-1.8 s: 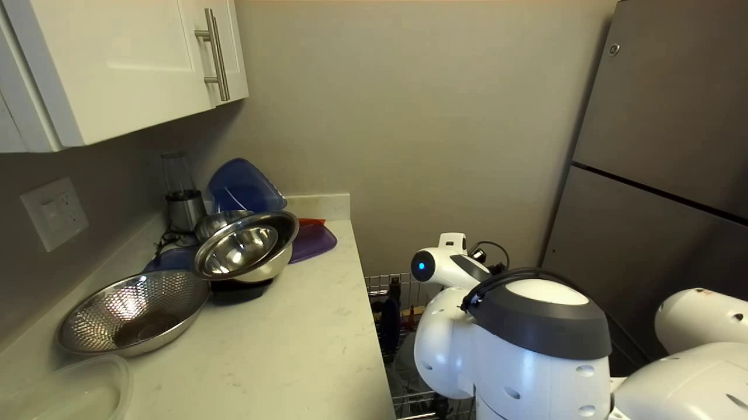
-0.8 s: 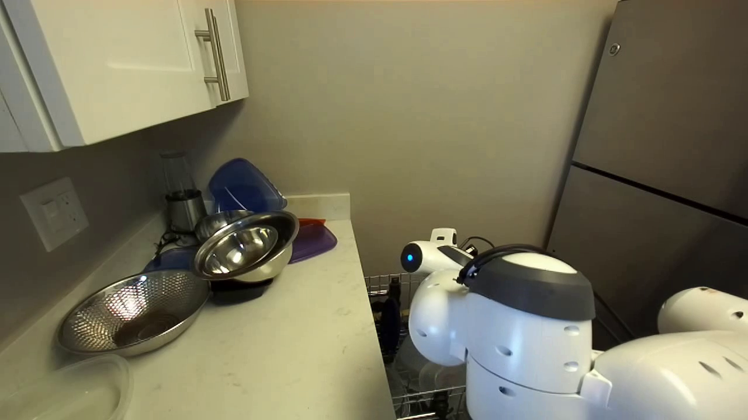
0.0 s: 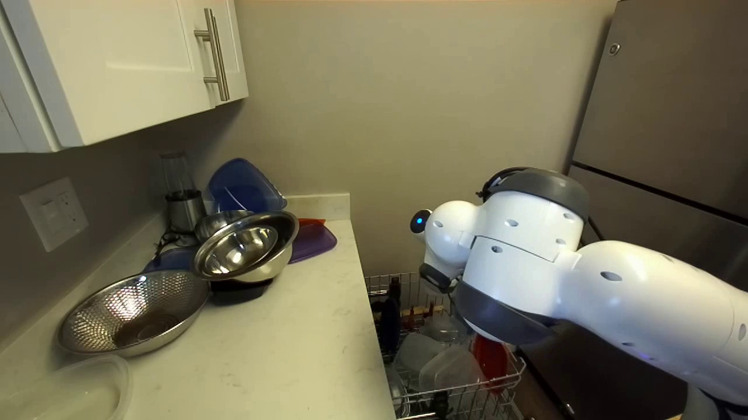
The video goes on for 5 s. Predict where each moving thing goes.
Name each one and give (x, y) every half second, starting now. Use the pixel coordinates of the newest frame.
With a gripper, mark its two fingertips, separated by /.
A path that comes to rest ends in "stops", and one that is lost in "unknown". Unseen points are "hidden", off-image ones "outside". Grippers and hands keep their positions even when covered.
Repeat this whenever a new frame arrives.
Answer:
gripper: (472, 260)/(471, 260) (457, 276)/(456, 276) (459, 279)/(458, 281) (446, 286)/(446, 287) (445, 287)/(441, 294) (441, 298)/(432, 317) (443, 306)/(429, 329) (460, 306)/(446, 328) (459, 308)/(443, 327) (454, 311)/(438, 329) (445, 322)/(433, 335)

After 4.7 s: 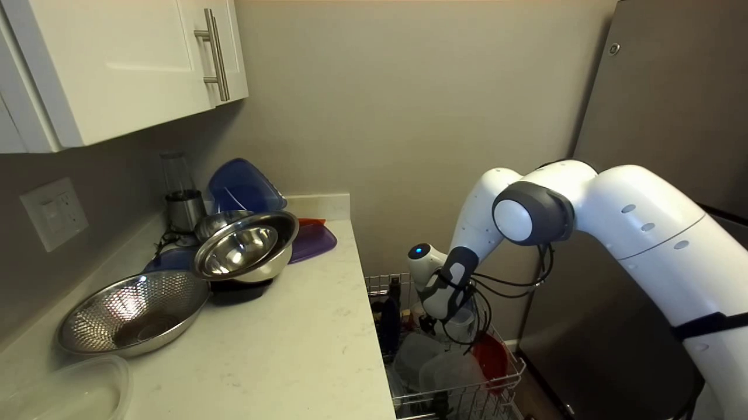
clear plastic lid: (439, 325) (439, 325) (439, 325) (437, 322) (413, 307) (394, 300) (381, 317) (377, 323) (376, 326) (372, 326) (368, 327)
gripper: (450, 315)/(434, 332) (443, 324)/(433, 332) (435, 323)/(434, 324) (426, 312)/(425, 312) (407, 304)/(406, 304) (392, 294)/(391, 294) (375, 308)/(374, 308) (372, 302)/(372, 301) (372, 305)/(372, 304) (370, 310)/(370, 309) (365, 305)/(365, 305)

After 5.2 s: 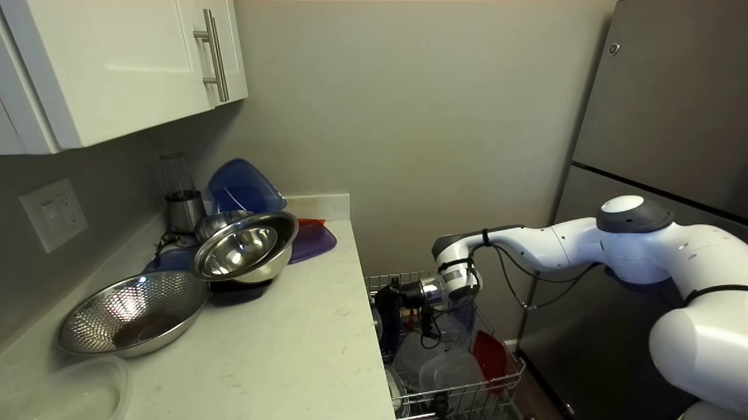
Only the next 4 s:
gripper: (363, 307)/(363, 306) (357, 317)/(357, 316) (371, 324)/(371, 321) (391, 327)/(388, 316) (412, 320)/(405, 306) (428, 318)/(414, 306) (443, 319)/(421, 310) (455, 327)/(430, 321) (456, 327)/(430, 322)

